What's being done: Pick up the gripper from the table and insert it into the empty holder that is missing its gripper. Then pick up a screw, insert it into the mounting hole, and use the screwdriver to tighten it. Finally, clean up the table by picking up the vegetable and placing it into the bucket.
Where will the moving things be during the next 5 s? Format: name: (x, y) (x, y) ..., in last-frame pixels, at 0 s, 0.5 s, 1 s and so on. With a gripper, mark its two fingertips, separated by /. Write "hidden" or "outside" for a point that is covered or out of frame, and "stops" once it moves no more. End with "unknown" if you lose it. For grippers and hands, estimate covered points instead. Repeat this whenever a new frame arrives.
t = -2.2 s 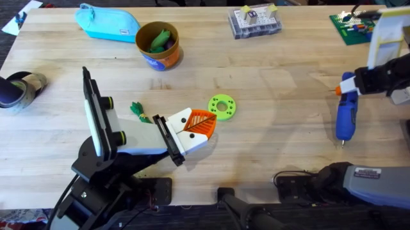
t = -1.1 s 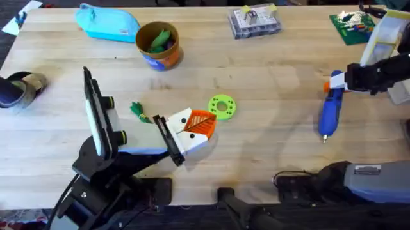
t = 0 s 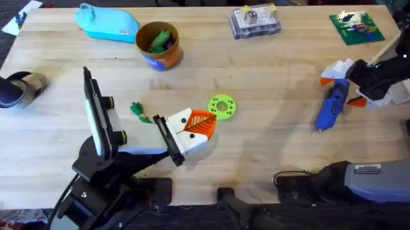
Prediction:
blue electric screwdriver: (332, 105) (332, 105) (332, 105) (330, 104) (331, 104) (332, 104) (335, 103) (349, 92) (366, 63) (374, 42) (357, 40)
robot's right gripper: (325, 83)/(348, 100) (328, 89)/(341, 99) (332, 90)/(341, 97) (337, 93)/(337, 93) (332, 90)/(341, 97) (331, 92)/(341, 99) (337, 97)/(337, 97) (355, 83)/(355, 83) (382, 44)/(382, 44) outside outside

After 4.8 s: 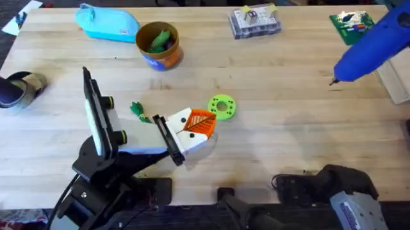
blue electric screwdriver: (383, 40) (317, 42) (250, 44) (184, 46) (177, 47) (172, 50) (171, 53) (170, 53) (175, 45) (206, 38) (236, 48)
robot's right gripper: outside outside (207, 1)/(207, 1) (165, 26)/(165, 26) (160, 33)/(160, 33) (156, 39)/(156, 39) (157, 44)/(157, 44) (156, 46)/(156, 46) (157, 48)/(157, 48) (177, 18)/(177, 18) (246, 35)/(246, 35)

